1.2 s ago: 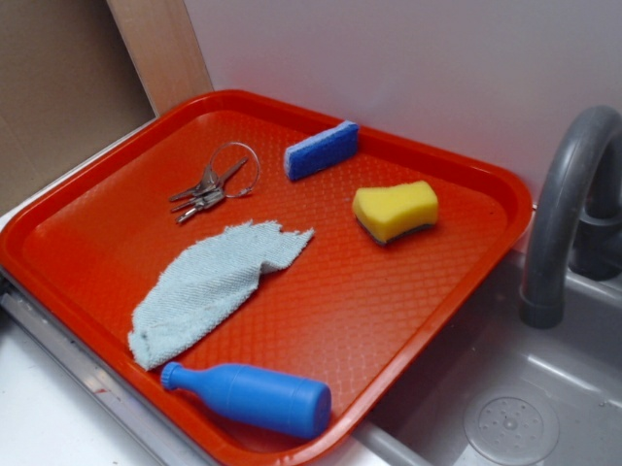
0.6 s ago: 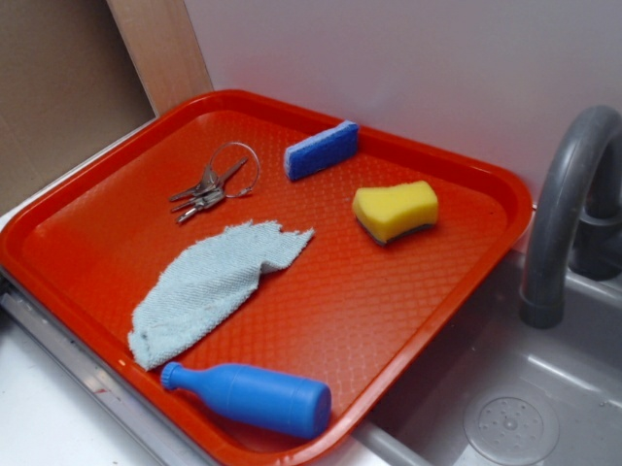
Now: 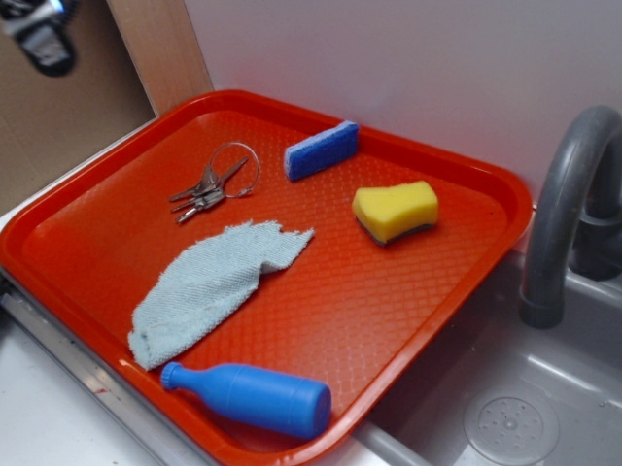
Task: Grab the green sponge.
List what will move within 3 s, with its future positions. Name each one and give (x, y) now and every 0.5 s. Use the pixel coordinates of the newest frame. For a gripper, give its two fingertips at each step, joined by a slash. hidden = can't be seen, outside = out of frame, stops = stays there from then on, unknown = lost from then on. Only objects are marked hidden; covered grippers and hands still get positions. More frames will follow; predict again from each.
yellow sponge with green scouring pad: (396, 212) (396, 212) (396, 212) (386, 196) (299, 140) (212, 83) (160, 49)
robot's right gripper: (59, 15)/(76, 46) (197, 54)/(215, 87) (315, 115)/(336, 149) (384, 171)/(405, 210) (390, 184)/(408, 217) (293, 124)/(310, 147) (92, 14)/(113, 26)

